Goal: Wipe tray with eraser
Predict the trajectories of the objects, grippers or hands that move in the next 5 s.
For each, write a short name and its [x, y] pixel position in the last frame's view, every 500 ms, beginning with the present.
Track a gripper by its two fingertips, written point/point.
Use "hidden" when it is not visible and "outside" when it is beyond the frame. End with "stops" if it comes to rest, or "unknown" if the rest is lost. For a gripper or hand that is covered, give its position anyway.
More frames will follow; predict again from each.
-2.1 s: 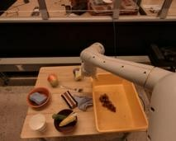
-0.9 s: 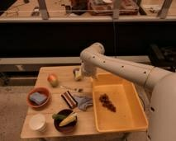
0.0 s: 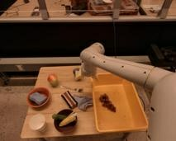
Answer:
gray sock with striped cuff: [78, 101] [78, 101] [78, 101] [78, 101] [78, 101] [78, 101] [78, 101] [78, 101] [78, 102] [78, 102] [79, 95]
robot's right gripper: [95, 79]/[76, 79] [95, 79]/[76, 79] [92, 78]/[74, 80] [86, 78]/[67, 82] [81, 81]/[63, 87] [76, 88]/[60, 95] [74, 93]/[58, 100] [74, 97]/[58, 104] [69, 100]/[63, 103] [68, 100]/[64, 101] [70, 92]/[69, 92]

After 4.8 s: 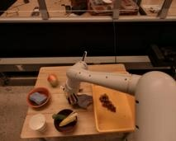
gray sock with striped cuff: [79, 99] [80, 90] [85, 90] [89, 90] [94, 91] [101, 97] [106, 107] [109, 116] [114, 119] [117, 114] [116, 110]
robot's right gripper: [68, 96]/[67, 97] [73, 85]/[72, 86] [80, 82]/[79, 82] [86, 81]/[85, 81] [95, 84]/[94, 84] [102, 89]/[101, 89] [108, 97]/[106, 97] [109, 112]/[108, 111] [117, 114]/[115, 114] [117, 105]/[116, 104] [114, 99]/[113, 98]

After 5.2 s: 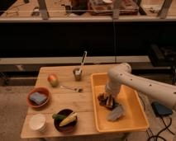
gray sock with striped cuff: [114, 108] [103, 109] [102, 115] [107, 121] [111, 122] [109, 116] [105, 107] [104, 112] [107, 118] [114, 122] [112, 115]
yellow plastic tray: [117, 103] [106, 103] [102, 105] [103, 106] stops
bunch of dark grapes: [105, 102] [92, 103] [90, 107] [93, 110] [95, 111] stops
metal fork: [73, 89] [69, 90] [66, 91] stops
robot's right gripper: [107, 97]/[106, 97] [92, 98]/[90, 98] [91, 101]/[89, 101] [105, 109]/[103, 108] [114, 112]/[112, 112] [107, 103]/[106, 103] [94, 95]/[92, 95] [91, 98]/[90, 98] [100, 109]/[98, 109] [109, 114]/[107, 114] [104, 103]/[103, 103]

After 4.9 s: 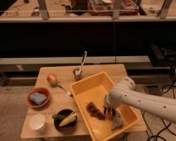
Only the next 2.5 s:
gray sock with striped cuff: [114, 117] [106, 108] [110, 114] [114, 120] [117, 117] [118, 113]
robot's right gripper: [107, 106]/[105, 106] [96, 99]/[94, 99] [97, 104]/[95, 104] [105, 112]/[103, 112] [113, 111]/[111, 111] [111, 99]/[109, 99]

